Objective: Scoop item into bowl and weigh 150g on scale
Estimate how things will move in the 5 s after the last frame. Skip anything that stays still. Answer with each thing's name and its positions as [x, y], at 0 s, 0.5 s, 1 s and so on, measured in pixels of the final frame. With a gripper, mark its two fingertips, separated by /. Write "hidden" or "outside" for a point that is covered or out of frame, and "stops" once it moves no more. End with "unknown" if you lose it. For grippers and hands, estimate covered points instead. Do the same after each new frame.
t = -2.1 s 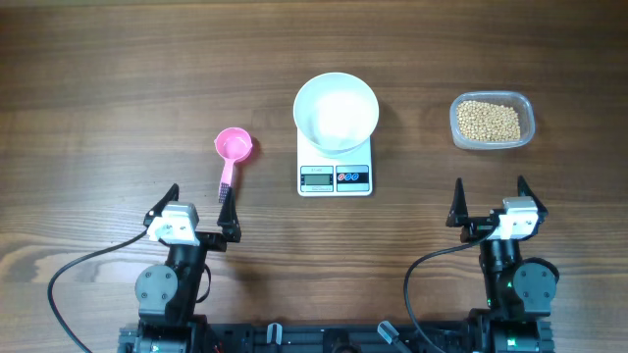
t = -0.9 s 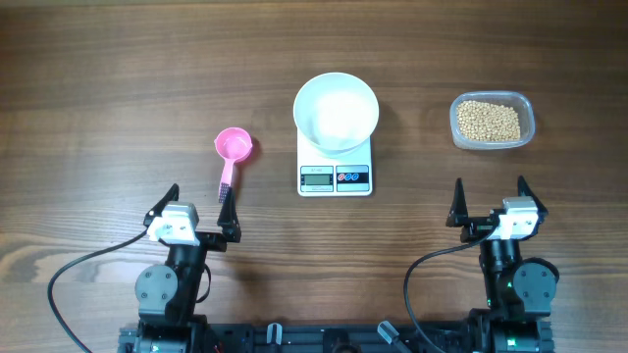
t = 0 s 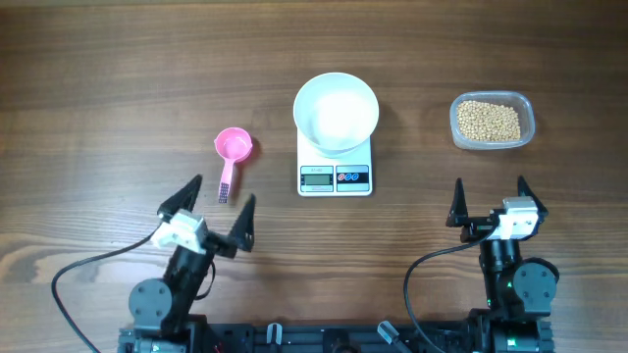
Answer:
pink measuring scoop: [232, 157] [232, 157] [232, 157] [232, 157] [232, 157] [232, 157] [232, 157] [232, 157] [232, 157] [231, 153] [244, 97]
robot's left gripper: [199, 176]/[250, 195] [101, 162]/[180, 172] [162, 131]/[220, 127] [189, 152]/[236, 138] [198, 174]/[236, 158] [206, 165]/[239, 149] [224, 175]/[245, 163] [231, 176]/[244, 169] [232, 173]/[242, 168] [243, 168]/[243, 168] [260, 122]/[260, 122]

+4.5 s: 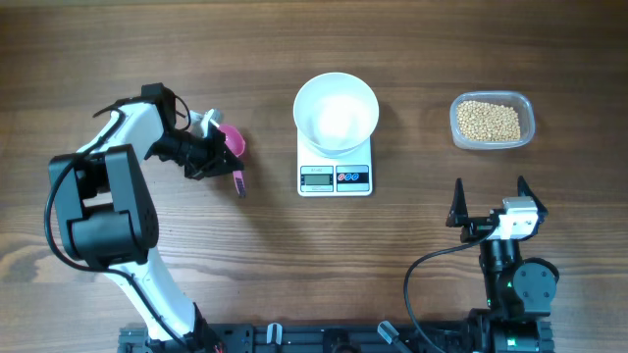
pink measuring scoop: [231, 153] [244, 97] [258, 42] [308, 6] [353, 5] [368, 18] [368, 27] [370, 29] stops
robot's left gripper: [243, 168]/[243, 168] [260, 122]/[260, 122] [264, 74]/[264, 74] [333, 19]/[333, 19] [380, 13]/[380, 13] [395, 27]/[395, 27] [390, 43]/[390, 43] [396, 46]/[396, 46] stops
robot's right gripper: [460, 180]/[517, 177] [460, 180]/[517, 177] [478, 184]/[521, 165] [458, 111]/[490, 92] [424, 57]/[403, 75] [408, 59]/[396, 79] [404, 58]/[398, 73] [403, 59]/[398, 72] stops

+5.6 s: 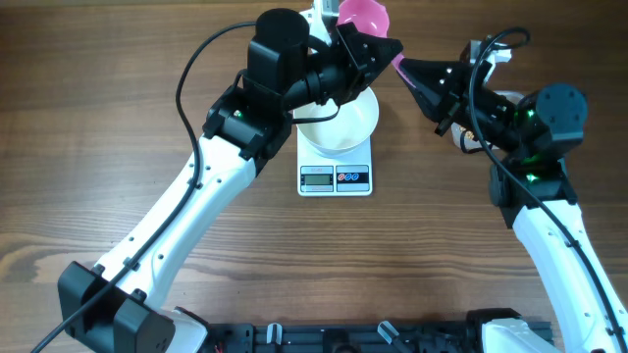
pink measuring scoop: [374, 30] [374, 30] [374, 32] [378, 34] [434, 45] [512, 61] [525, 92] [536, 89] [542, 82] [547, 75] [547, 75]
robot's left gripper: [400, 47]/[400, 47] [400, 47]/[400, 47] [400, 47]/[400, 47] [392, 59]/[409, 34] [369, 73]/[403, 47] [273, 122]/[323, 108] [313, 165]/[313, 165] [335, 184]/[335, 184] [334, 184]/[334, 184] [310, 193]/[310, 193] [335, 170]/[336, 170]
robot's right gripper: [401, 65]/[400, 67] [401, 65]/[399, 68] [399, 67]/[398, 69] [400, 66]/[400, 66] [457, 63]/[457, 64] [517, 92]/[517, 92] [525, 110]/[525, 110] [536, 109]/[536, 109] [544, 99]/[544, 99] stops

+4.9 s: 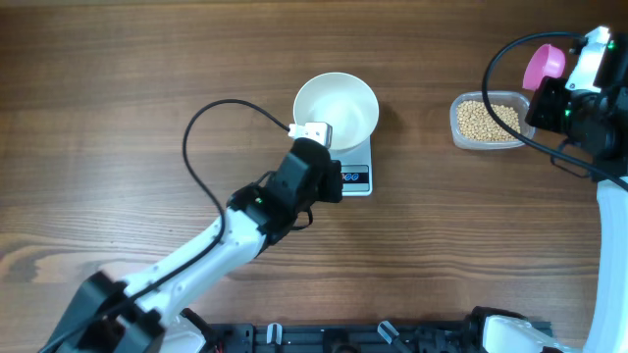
robot's left gripper: [336, 165]/[336, 165] [342, 174]/[342, 174] [346, 174]/[346, 174] [340, 171]/[340, 171] [342, 173]/[342, 173] stops

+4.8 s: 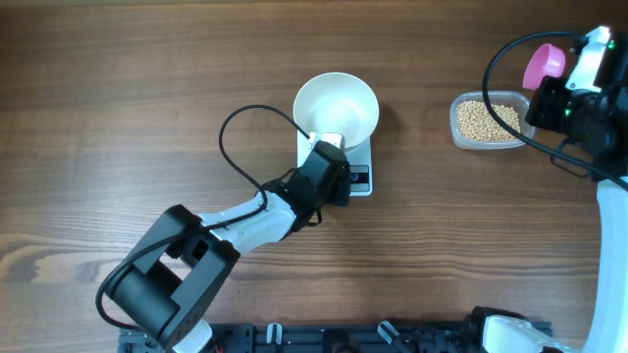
pink measuring scoop: [547, 74] [546, 76] [536, 80] [526, 80] [518, 54] [510, 14] [491, 17] [488, 30] [484, 43] [482, 51] [482, 50]
robot's left gripper: [341, 177]/[341, 177] [341, 175]/[341, 175] [334, 147]/[334, 147] [154, 189]/[207, 175] [135, 208]/[191, 188] [139, 196]/[191, 171] [270, 194]/[316, 187] [315, 203]/[354, 197] [342, 182]/[342, 182] [342, 171]/[342, 171] [343, 171]/[343, 171]
robot's right gripper: [546, 95]/[547, 95] [546, 96]/[546, 96] [540, 103]/[540, 103] [530, 100]/[530, 100] [520, 84]/[521, 84] [512, 29]/[512, 29] [499, 57]/[499, 57] [491, 82]/[492, 82] [493, 76]/[493, 76] stops

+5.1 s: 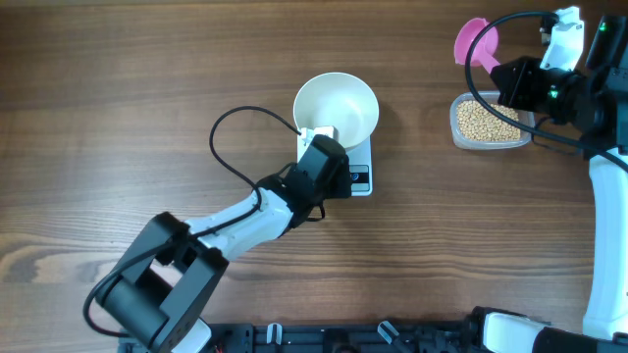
pink measuring scoop: [482, 50] [482, 50] [482, 50] [482, 50] [483, 50] [483, 50] [483, 48] [486, 38] [467, 42] [431, 67] [410, 80]
robot's left gripper: [344, 172]/[344, 172] [343, 174]/[343, 174] [342, 174]/[342, 174] [343, 174]/[343, 174] [344, 177]/[344, 177] [342, 177]/[342, 177] [349, 157]/[349, 157] [211, 163]/[224, 160] [134, 218]/[189, 194] [129, 221]/[185, 196] [129, 221]/[185, 196]
robot's right gripper: [494, 72]/[495, 72] [494, 72]/[495, 72] [494, 72]/[495, 72] [495, 72]/[495, 72] [495, 72]/[495, 72] [495, 72]/[495, 72] [495, 73]/[495, 73] [493, 83]/[493, 83] [483, 71]/[483, 70] [433, 84]/[433, 84] [425, 89]/[426, 89]

